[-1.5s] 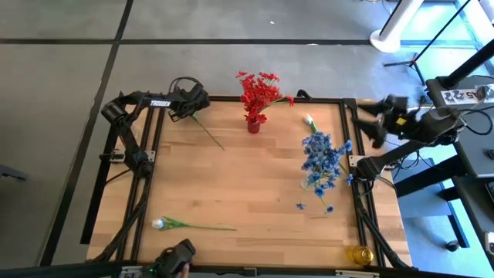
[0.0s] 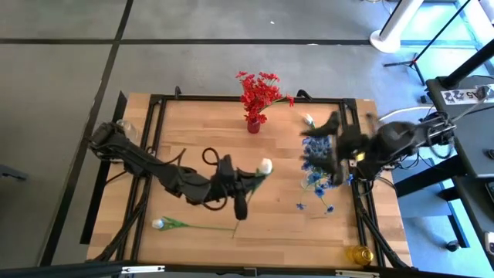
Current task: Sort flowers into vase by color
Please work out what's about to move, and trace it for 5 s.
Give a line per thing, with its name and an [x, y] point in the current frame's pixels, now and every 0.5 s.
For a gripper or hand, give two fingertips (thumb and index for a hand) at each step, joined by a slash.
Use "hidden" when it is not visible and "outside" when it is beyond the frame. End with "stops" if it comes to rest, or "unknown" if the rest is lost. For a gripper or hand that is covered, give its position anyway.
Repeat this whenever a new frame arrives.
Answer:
white tulip with green stem: [251, 193] [265, 189] [279, 184] [325, 206] [368, 231] [377, 236] [380, 238] [381, 242] [380, 244] [375, 241] [372, 236]
dark flat panel: [103, 170] [103, 170] [103, 170] [103, 170] [103, 170] [103, 170] [102, 170] [99, 170] [87, 166] [81, 109] [96, 32]
passer-by's left hand (as seen in image): outside outside outside outside outside outside [54, 15]/[60, 16] [50, 29]/[56, 30] [46, 36]/[51, 38] [43, 35]/[49, 38] outside
passer-by's right hand (as seen in image): outside outside outside outside outside outside outside outside [97, 108]/[99, 119] [85, 98]/[83, 114] outside
robot's left gripper: [264, 176]/[264, 176] [286, 171]/[286, 171] [292, 164]/[292, 166] [272, 198]/[272, 211] [263, 196]/[264, 208] [261, 186]/[264, 196] [262, 181]/[265, 189] [249, 166]/[253, 173] [229, 136]/[236, 142] [235, 124]/[242, 130] [232, 128]/[238, 134]
robot's right gripper: [301, 154]/[302, 133] [291, 185]/[286, 164] [281, 179]/[279, 171] [320, 214]/[320, 214] [363, 238]/[362, 238] [376, 238]/[375, 237] [380, 245]/[379, 244] [390, 241]/[379, 233] [374, 195]/[362, 181] [310, 125]/[318, 118] [317, 107]/[327, 103]

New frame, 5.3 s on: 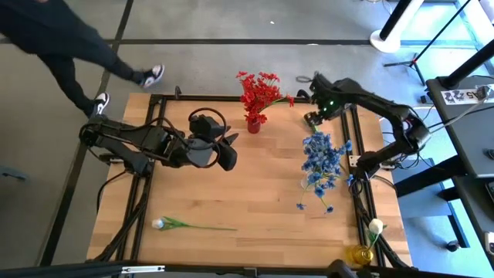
white tulip with green stem: [323, 141] [323, 141] [321, 139] [313, 102] [346, 88] [392, 182] [397, 224] [391, 249] [385, 257] [381, 251] [383, 248]
robot's left gripper: [231, 128]/[238, 134] [231, 122]/[237, 128] [231, 132]/[238, 139] [231, 141]/[237, 148] [236, 141]/[242, 148] [240, 155]/[245, 163] [240, 158]/[244, 165] [242, 160]/[246, 168] [241, 163]/[245, 170] [239, 183]/[244, 189] [208, 207]/[217, 210]
robot's right gripper: [316, 122]/[325, 119] [308, 129]/[317, 126] [310, 132]/[314, 131] [309, 98]/[309, 98] [333, 72]/[333, 72] [391, 181]/[391, 181] [399, 242]/[398, 242] [391, 262]/[391, 262] [390, 262]/[390, 262] [388, 258]/[382, 254] [409, 242]/[396, 233]

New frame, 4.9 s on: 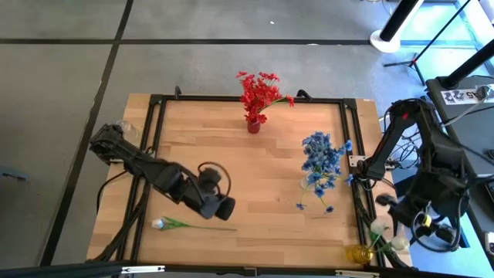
white tulip with green stem: [385, 247] [374, 253] [364, 265] stops
white tulip with green stem: [189, 225] [189, 225] [189, 225] [195, 218] [237, 198] [271, 185] [283, 176] [286, 171] [295, 171] [337, 201] [379, 231]
robot's left gripper: [222, 200]/[229, 204] [180, 216]/[187, 224] [171, 222]/[173, 231] [174, 217]/[174, 218] [221, 222]/[221, 222] [261, 215]/[261, 215] [278, 203]/[278, 203] [280, 202]/[280, 202] [273, 192]/[274, 196] [257, 166]/[255, 173] [261, 152]/[260, 159]
robot's right gripper: [408, 248]/[395, 240] [406, 224]/[393, 215] [395, 217]/[384, 207] [389, 203]/[379, 193] [373, 159]/[369, 145] [330, 198]/[325, 183] [291, 174]/[288, 169] [278, 174]/[276, 172] [284, 174]/[284, 174] [368, 169]/[368, 168] [405, 234]/[404, 234]

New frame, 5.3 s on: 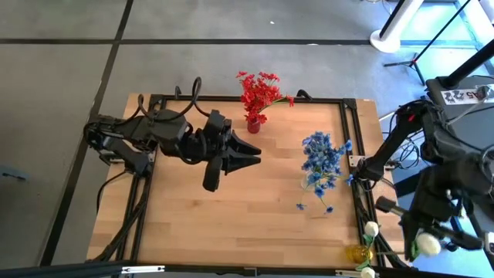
white tulip with green stem: [404, 249] [394, 254] [384, 258] [376, 261] [372, 268] stops
robot's left gripper: [260, 152]/[260, 160] [260, 154]/[259, 161] [259, 157]/[259, 164] [260, 154]/[260, 160] [260, 151]/[259, 157] [250, 131]/[251, 137] [235, 103]/[236, 109] [205, 103]/[206, 109] [192, 118]/[192, 124] [195, 151]/[193, 158] [198, 147]/[197, 153]
robot's right gripper: [411, 259]/[411, 259] [398, 272]/[397, 272] [383, 271]/[382, 270] [381, 272]/[379, 270] [397, 262]/[383, 254] [387, 238]/[375, 229] [324, 165]/[324, 164] [345, 109]/[345, 109] [369, 109]/[369, 109] [358, 114]/[358, 114] [340, 106]/[340, 106]

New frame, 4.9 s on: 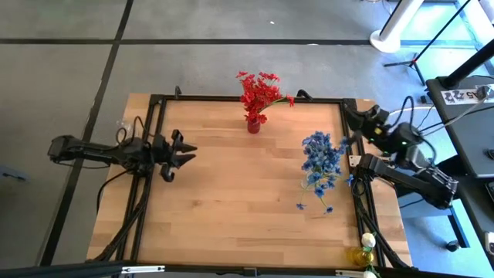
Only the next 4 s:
robot's left gripper: [197, 150]/[195, 157] [199, 148]/[198, 154] [197, 167]/[193, 173] [202, 164]/[200, 170] stops
robot's right gripper: [343, 109]/[343, 109] [337, 109]/[337, 108] [312, 132]/[312, 132] [309, 143]/[309, 143] stops

